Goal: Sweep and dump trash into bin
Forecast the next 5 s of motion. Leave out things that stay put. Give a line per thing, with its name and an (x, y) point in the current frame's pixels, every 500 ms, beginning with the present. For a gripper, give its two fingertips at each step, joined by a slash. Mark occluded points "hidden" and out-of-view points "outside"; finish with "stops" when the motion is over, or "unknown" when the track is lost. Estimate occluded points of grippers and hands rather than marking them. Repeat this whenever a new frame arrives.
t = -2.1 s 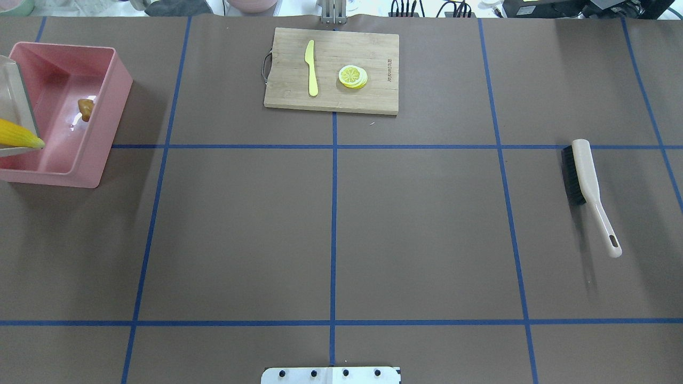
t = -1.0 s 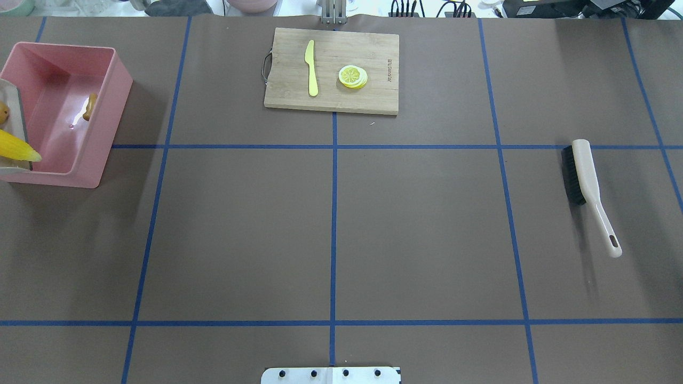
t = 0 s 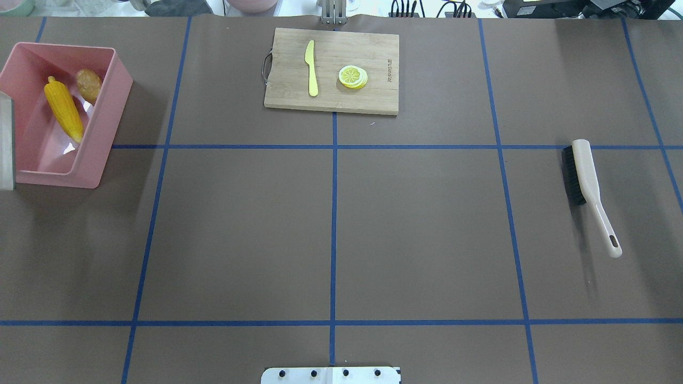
white dustpan: (2, 142) hidden hidden hidden (25, 36) (100, 85) (174, 133) (220, 171) (228, 193) (223, 205) (217, 218)
robot's left gripper: outside outside outside outside outside (37, 94)/(41, 106) (121, 139)/(120, 152) (162, 179)/(160, 192) (168, 195)/(166, 208) (161, 208)/(159, 221) (159, 220)/(156, 233)

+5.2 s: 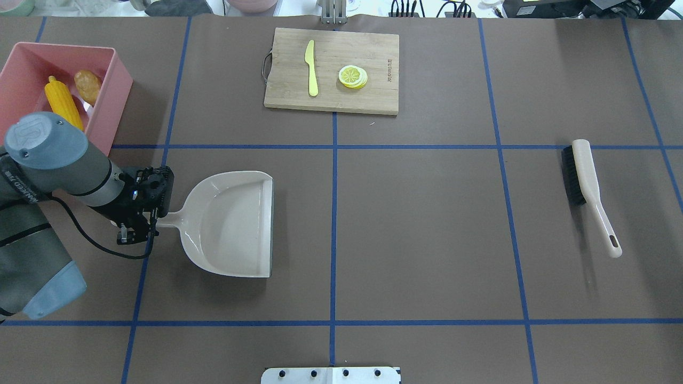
robot's left gripper: (159, 223)/(156, 236) (158, 226)/(155, 240) (155, 229)/(152, 242) (156, 229)/(153, 243) (155, 217)/(147, 254) (149, 215)/(140, 255) (120, 191)/(113, 233) (44, 134)/(52, 174) outside outside outside

